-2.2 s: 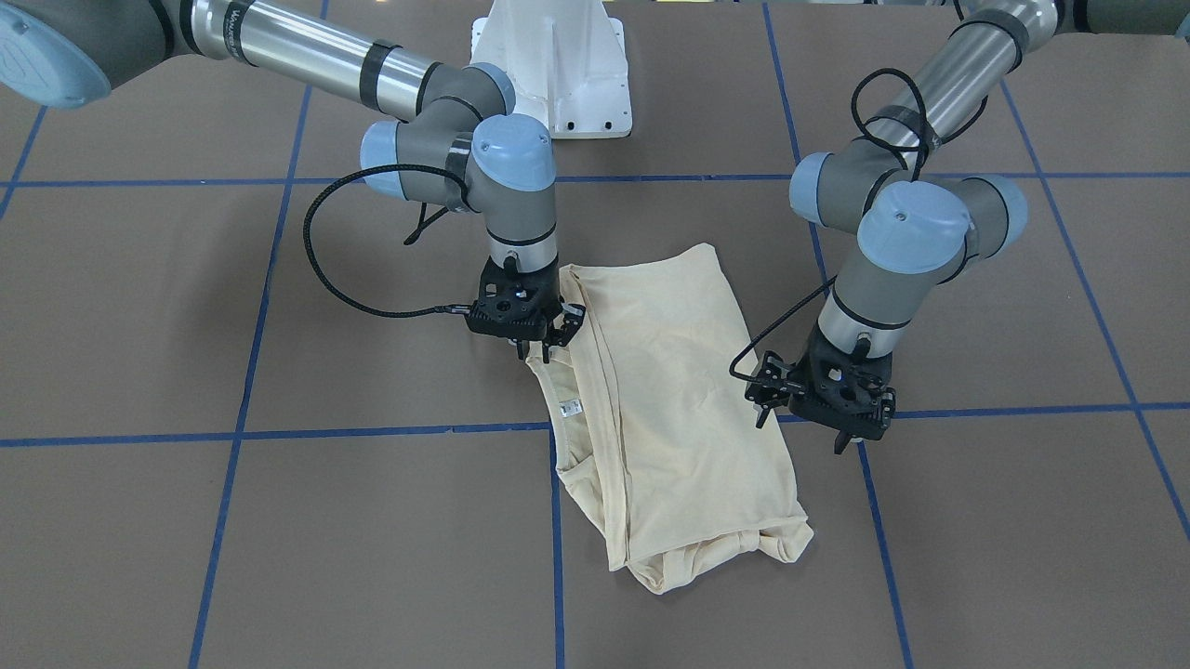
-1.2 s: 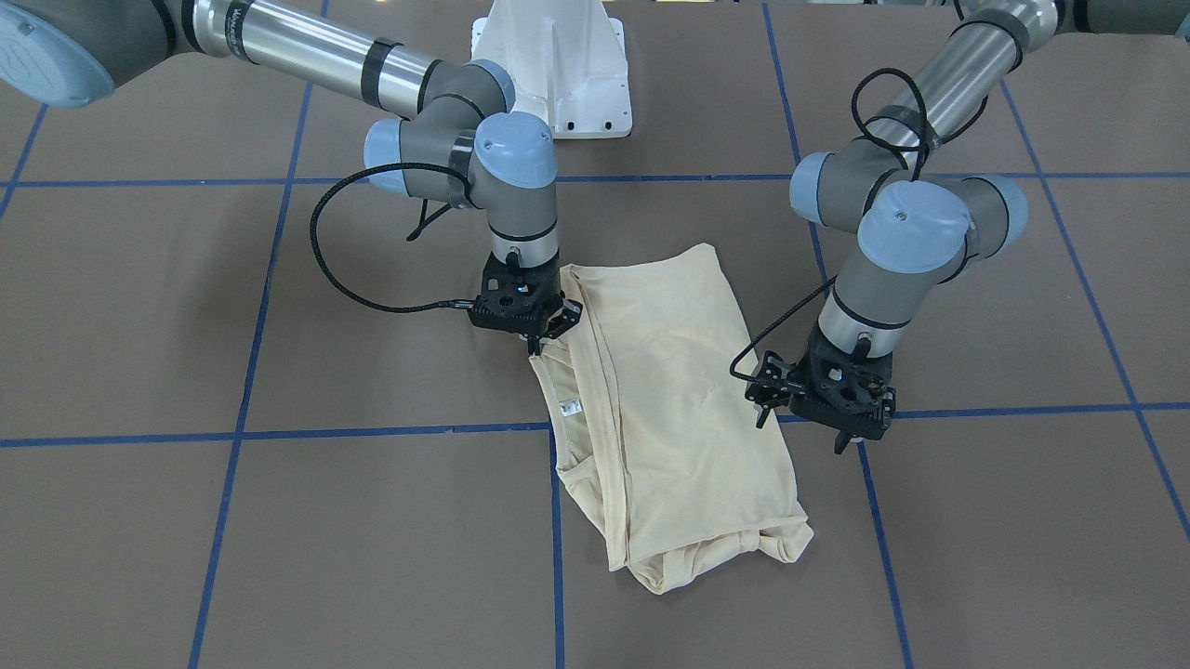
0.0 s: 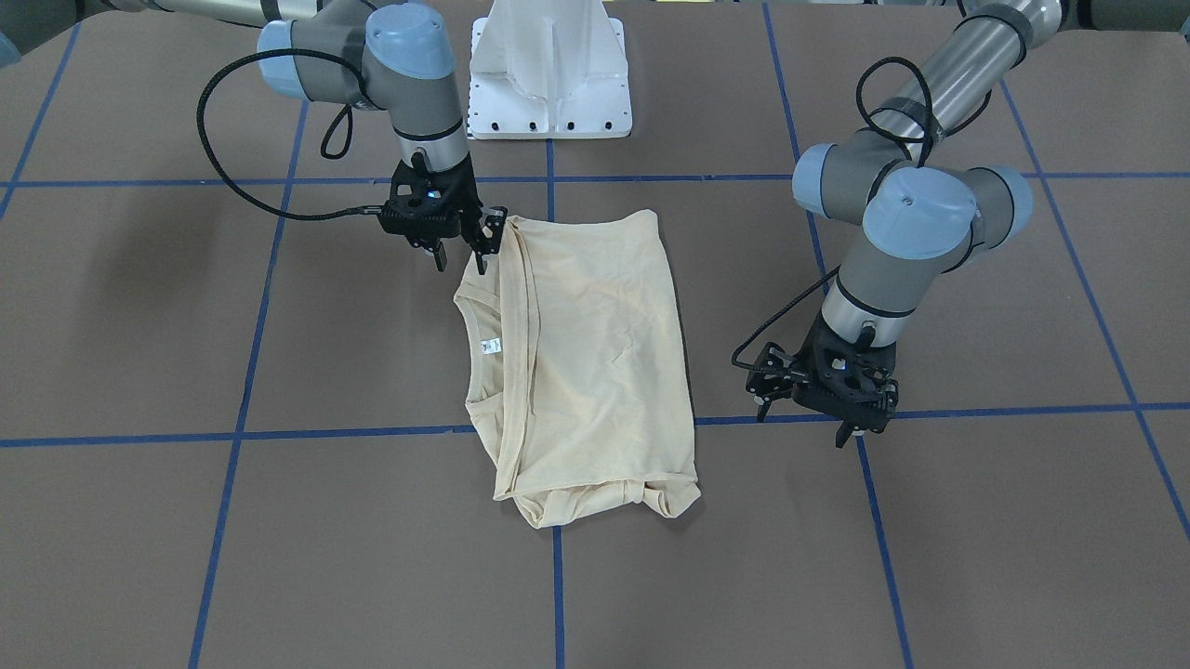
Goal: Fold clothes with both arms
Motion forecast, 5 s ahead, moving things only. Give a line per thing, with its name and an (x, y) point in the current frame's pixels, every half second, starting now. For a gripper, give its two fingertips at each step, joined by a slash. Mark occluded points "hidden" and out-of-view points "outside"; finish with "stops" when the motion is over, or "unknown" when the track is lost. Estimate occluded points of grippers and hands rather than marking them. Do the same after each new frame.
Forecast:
robot's left gripper: (835, 443)/(763, 418) (838, 439)/(766, 414) (841, 438)/(769, 413) (839, 437)/(768, 412) (839, 436)/(767, 411) (839, 436)/(767, 411) (838, 436)/(766, 411) (837, 435)/(765, 410) (837, 435)/(765, 410) (836, 428)/(764, 402) (809, 353)/(742, 332)
robot's right gripper: (483, 273)/(447, 271) (541, 307)/(478, 300) (552, 321)/(489, 311) (544, 326)/(482, 316) (541, 326)/(479, 316) (539, 328)/(477, 318) (534, 329)/(472, 319) (505, 326)/(441, 317) (440, 313)/(375, 306) (453, 300)/(387, 294) (463, 282)/(398, 280)

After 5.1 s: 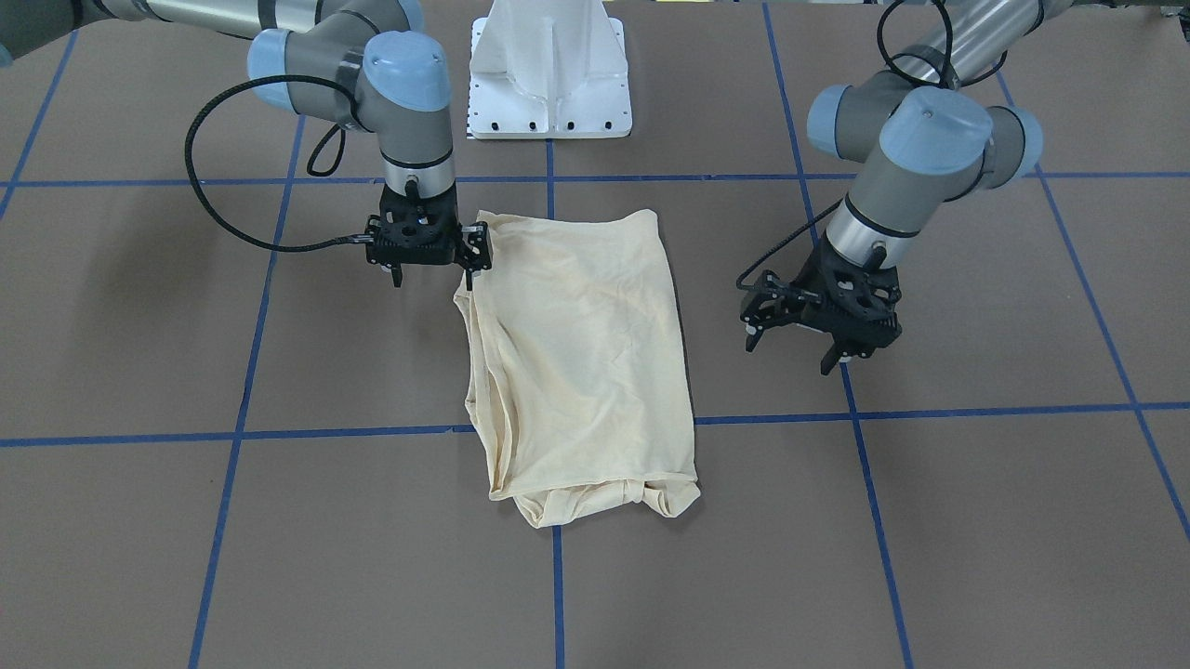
robot's left gripper: (798, 338)/(733, 317) (723, 273)/(665, 260) (691, 248)/(638, 238) (667, 239)/(631, 232) (657, 235)/(633, 230) (643, 230)/(642, 230) (643, 230)/(643, 230) (644, 230)/(643, 230) (645, 230)/(644, 230) (646, 230)/(644, 230) (641, 213)/(640, 213)
robot's right gripper: (460, 278)/(395, 276) (455, 267)/(391, 266) (455, 267)/(391, 266) (456, 266)/(392, 265) (457, 265)/(393, 264) (473, 263)/(411, 259) (490, 282)/(438, 277) (492, 286)/(448, 281) (492, 284)/(461, 281) (480, 283)/(478, 283) (481, 273)/(480, 273)

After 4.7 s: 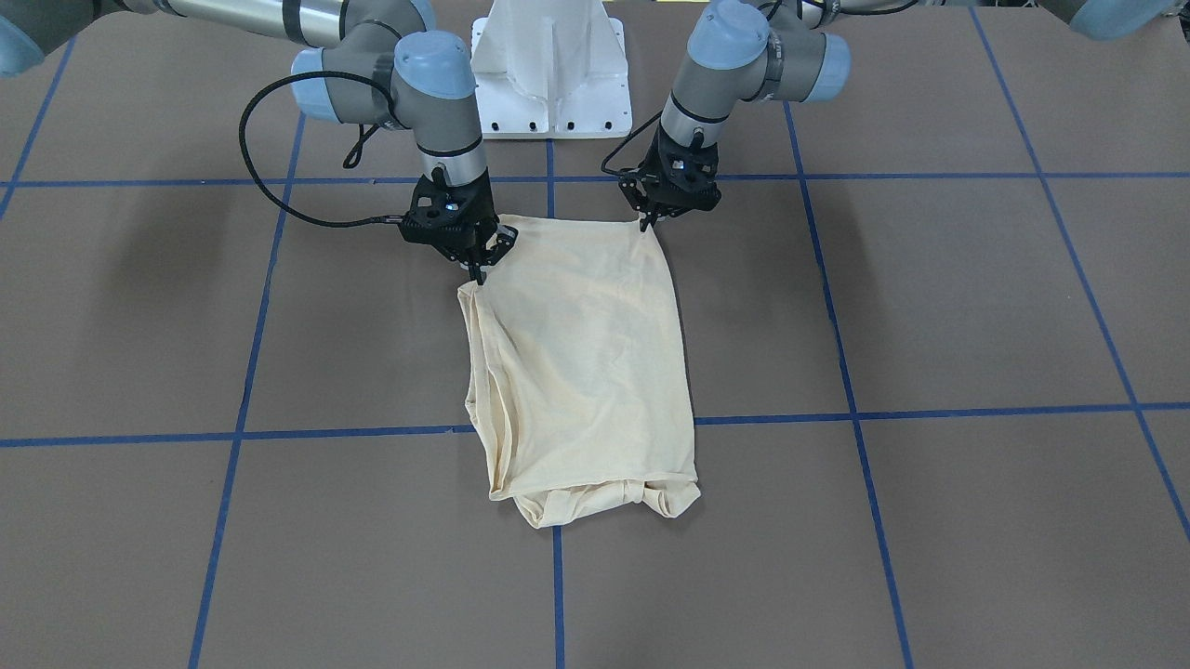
cream shirt: (578, 366) (578, 358) (572, 309) (565, 256) (570, 279) (575, 304) (575, 317) (576, 328) stops
robot's left gripper: (645, 230)/(644, 230) (638, 190)/(637, 189) (627, 101)/(626, 101) (643, 123)/(642, 123) (659, 156)/(658, 156) (676, 231)/(675, 231) (673, 306)/(671, 306) (705, 338)/(686, 333) (799, 356)/(732, 328) stops
robot's right gripper: (480, 282)/(479, 282) (479, 257)/(478, 256) (470, 166)/(468, 166) (469, 183)/(468, 183) (473, 216)/(471, 216) (488, 273)/(486, 273) (498, 335)/(496, 335) (521, 349)/(490, 345) (573, 307)/(508, 296) (570, 284)/(518, 273) (554, 284)/(525, 278)

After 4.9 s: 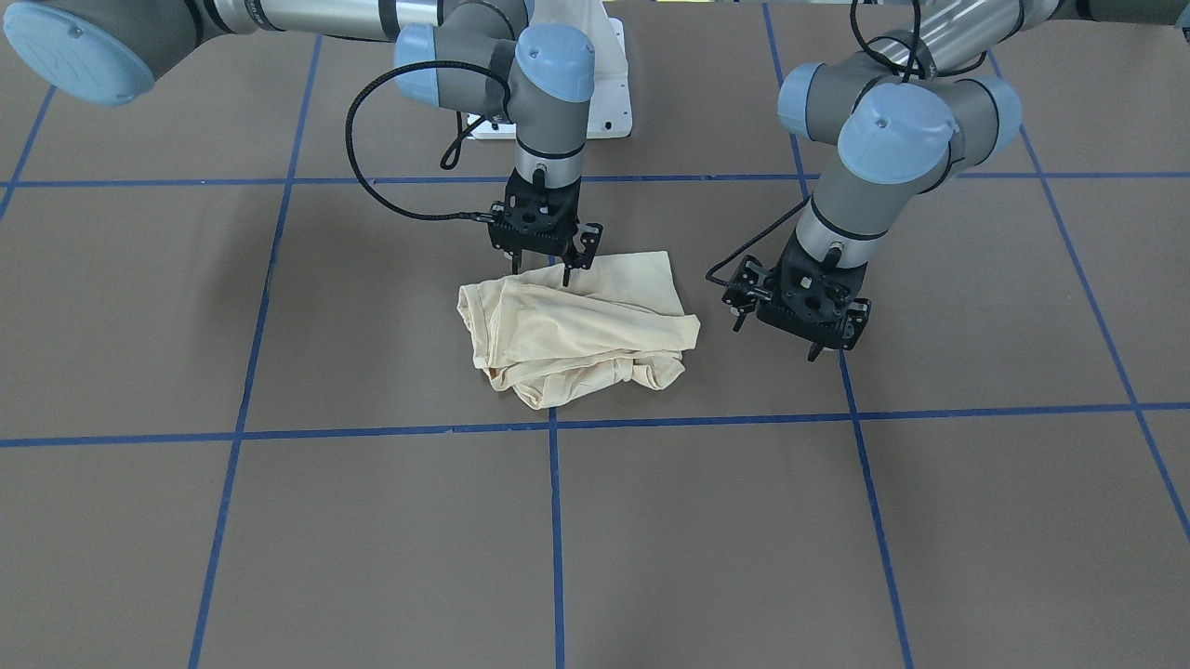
robot's right gripper: (557, 283)/(524, 276) (526, 309)/(526, 309) (501, 411)/(501, 411) (522, 409)/(522, 409) (523, 323)/(497, 316) (538, 305)/(489, 293) (533, 309)/(493, 298) (514, 312)/(510, 311) (494, 345)/(493, 345) (491, 424)/(491, 424) (493, 438)/(491, 437)

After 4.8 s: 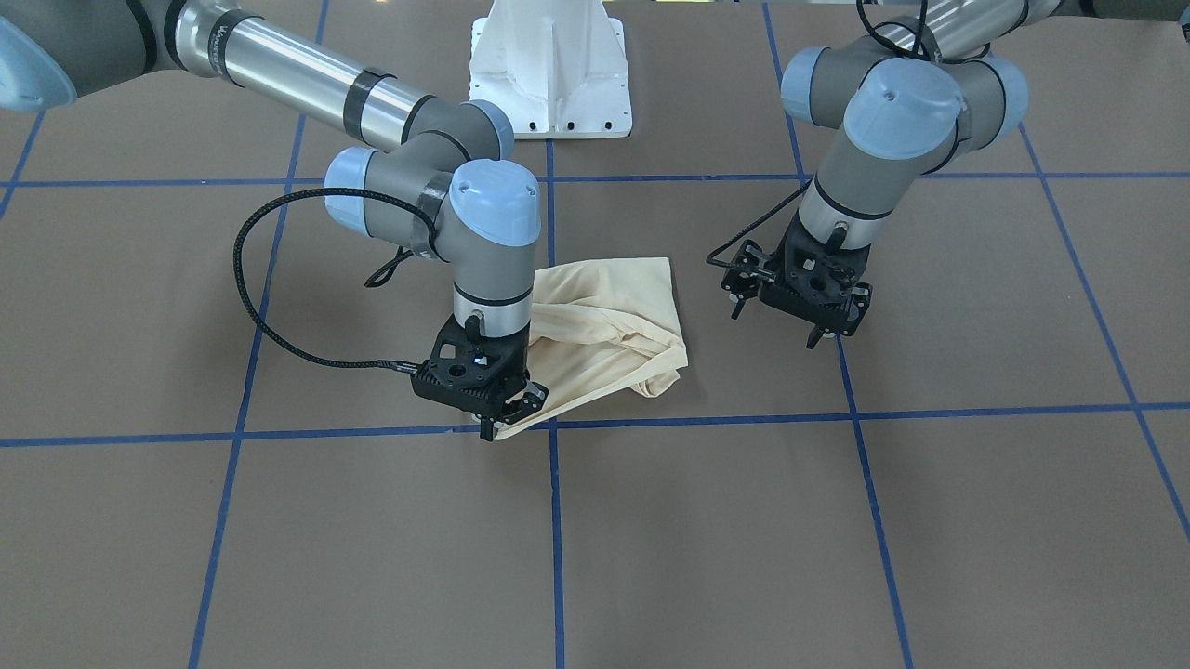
cream shirt: (573, 344) (570, 346) (569, 347) (568, 349) (564, 356) stops
robot's left gripper: (808, 344)/(739, 316) (807, 344)/(738, 316) (807, 344)/(739, 316) (808, 344)/(739, 316) (808, 344)/(740, 316) (808, 344)/(739, 316) (808, 342)/(739, 314) (850, 315)/(779, 287) (1005, 309)/(924, 279) outside/(1127, 255) outside
robot's right gripper: (489, 436)/(488, 436) (524, 424)/(495, 417) (549, 358)/(485, 342) (547, 334)/(516, 325) (522, 348)/(519, 348) (519, 414)/(497, 409) (552, 424)/(482, 412) (450, 423)/(373, 412) (225, 391)/(136, 393) outside outside

